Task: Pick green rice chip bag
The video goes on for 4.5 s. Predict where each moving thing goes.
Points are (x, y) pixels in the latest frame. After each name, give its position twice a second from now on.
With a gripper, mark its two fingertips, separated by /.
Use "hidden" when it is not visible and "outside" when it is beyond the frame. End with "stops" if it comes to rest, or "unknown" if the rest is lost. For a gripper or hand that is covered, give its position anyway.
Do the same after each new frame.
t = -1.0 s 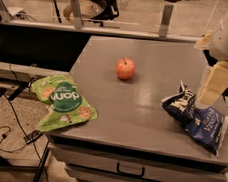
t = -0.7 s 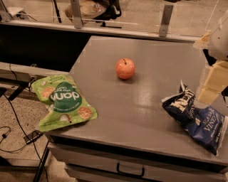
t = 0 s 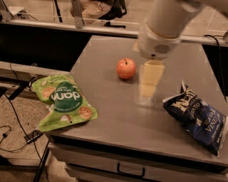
green rice chip bag: (63, 102) (63, 102) (63, 102) (63, 103) (62, 104) (60, 108) (63, 102) (68, 93) (77, 83) (77, 82)
robot gripper: (146, 102)/(135, 49) (112, 105)/(96, 58) (92, 109)/(76, 67) (79, 116)/(67, 77) (67, 124)/(61, 92) (64, 125)/(62, 111) (65, 117)/(64, 108) (69, 105)/(68, 97) (76, 87)/(75, 81) (76, 86)/(75, 81)

